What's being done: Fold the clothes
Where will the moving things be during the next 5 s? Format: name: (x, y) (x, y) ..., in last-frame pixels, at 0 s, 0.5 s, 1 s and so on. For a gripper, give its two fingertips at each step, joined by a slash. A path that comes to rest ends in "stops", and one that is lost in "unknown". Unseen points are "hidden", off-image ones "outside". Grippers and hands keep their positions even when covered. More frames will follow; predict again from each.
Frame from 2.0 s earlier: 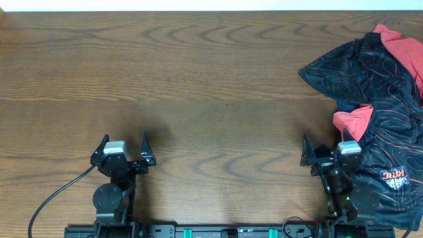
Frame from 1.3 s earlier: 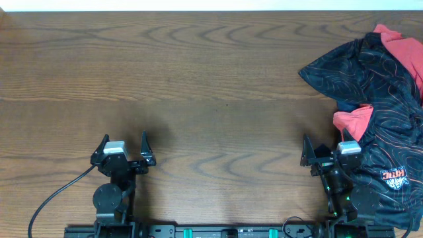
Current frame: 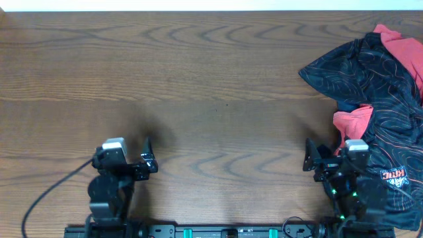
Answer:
black patterned jersey: (375, 127) (375, 127) (375, 127) (375, 127) (375, 127) (375, 127) (375, 127) (373, 120) (371, 111) (346, 113) (320, 115)
robot's left gripper: (115, 143)/(148, 139) (115, 133)/(150, 128) (117, 138)/(151, 133) stops
robot's right gripper: (309, 139)/(344, 138) (310, 143)/(343, 150) (329, 153)/(360, 172) (346, 170)/(352, 174) (348, 173)/(348, 173) (345, 129)/(361, 136) (336, 166)/(356, 179) (348, 171)/(348, 171) (344, 125)/(344, 125) (273, 135)/(273, 135) (215, 128)/(231, 118)

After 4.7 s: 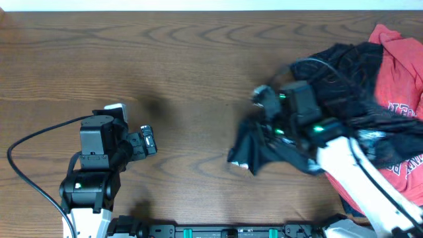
black patterned jersey: (334, 116) (311, 114) (311, 114) (303, 113) (246, 103) (183, 100) (181, 100) (178, 99) (175, 99) (171, 98) (169, 98)
robot's left gripper: (118, 136)/(151, 130) (120, 135)/(153, 129) (166, 135)/(192, 126) (227, 133)/(235, 133) (163, 85)/(163, 85) (143, 129)/(164, 112) (161, 147)/(184, 135) (161, 142)/(162, 142) (82, 134)/(97, 119) (114, 167)/(139, 146) (134, 163)/(157, 149)
robot's right gripper: (244, 122)/(244, 122) (235, 122)/(263, 115) (295, 120)/(329, 126) (299, 122)/(333, 130) stops

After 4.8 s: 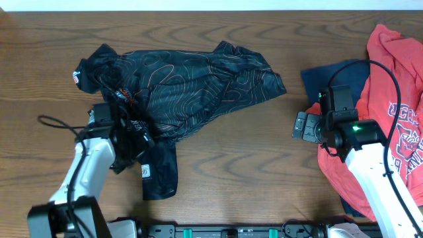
robot's left gripper: (129, 161)/(152, 145) (145, 157)/(147, 155) (124, 154)/(125, 154) (109, 153)/(110, 153) (114, 150)/(115, 150) stops
robot's right gripper: (299, 125)/(333, 132) (299, 125)/(334, 133) (280, 127)/(310, 130) (256, 109)/(276, 112) (224, 85)/(246, 89) (221, 87)/(243, 95) (229, 89)/(240, 93) (246, 101)/(246, 101) (270, 108)/(285, 111) (241, 87)/(255, 90) (238, 89)/(252, 92)

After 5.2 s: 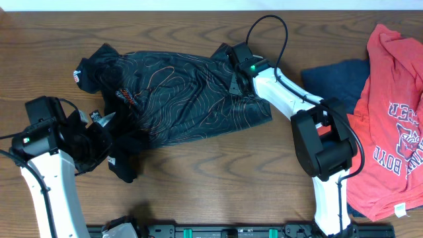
black patterned jersey: (168, 100) (171, 101) (179, 103) (181, 105) (181, 101) (182, 90) (191, 86) (204, 91) (195, 68) (199, 30) (208, 59)
robot's left gripper: (113, 148)/(114, 147) (113, 148)/(114, 147) (113, 148)/(114, 147) (113, 148)/(114, 147) (113, 148)/(114, 147) (104, 107)/(104, 106) (67, 71)/(68, 70) (72, 58)/(73, 57) outside outside (104, 84)/(105, 84)
robot's right gripper: (237, 88)/(253, 92) (246, 91)/(247, 91) (261, 101)/(264, 102) (266, 110)/(270, 111) (273, 108)/(273, 108) (301, 80)/(301, 80) (367, 51)/(367, 51) (354, 38)/(354, 38) (319, 7)/(319, 7) outside (342, 71)/(342, 71)

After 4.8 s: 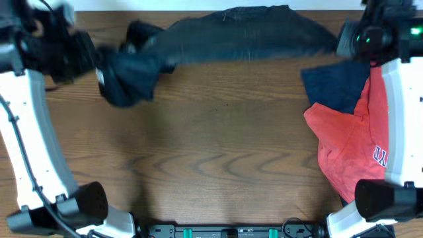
black patterned jersey: (208, 45) (208, 86) (208, 93) (208, 97) (207, 95) (207, 93) (206, 91) (206, 91) (206, 91) (207, 98) (206, 111)
robot's left gripper: (102, 64)/(103, 64) (108, 114)/(108, 114) (120, 162)/(120, 161) (116, 124)/(116, 123) (124, 100)/(125, 100) (107, 124)/(134, 110) (108, 132)/(127, 123) (116, 128)/(120, 126) (115, 130)/(123, 126) (120, 136)/(120, 136) (103, 156)/(103, 156)
robot's right gripper: (351, 49)/(351, 49) (333, 109)/(333, 109) (322, 152)/(322, 152) (312, 113)/(312, 113) (307, 83)/(308, 83) (297, 97)/(315, 102) (296, 111)/(313, 116) (298, 113)/(312, 117) (298, 114)/(309, 116) (302, 124)/(302, 124) (306, 150)/(306, 150)

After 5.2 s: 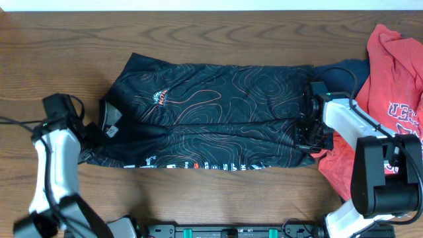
black patterned jersey: (206, 116) (206, 116) (206, 116) (206, 116) (206, 116) (206, 116) (206, 116) (206, 116) (206, 118) (205, 123) (204, 137)
robot's left gripper: (93, 150)/(99, 146) (90, 103)/(113, 93) (114, 56)/(137, 54) (125, 62)/(144, 61) (136, 65)/(137, 65) (135, 60)/(136, 60) (137, 70)/(138, 69) (137, 71)/(138, 70) (136, 71)/(137, 71) (121, 77)/(122, 77) (110, 117)/(110, 116)
robot's right gripper: (306, 153)/(306, 153) (292, 115)/(318, 119) (292, 116)/(319, 120) (290, 115)/(314, 120) (288, 108)/(311, 113) (290, 64)/(314, 67) (299, 63)/(321, 68) (302, 66)/(311, 68) (307, 71)/(307, 71) (314, 81)/(314, 81) (319, 108)/(319, 108)

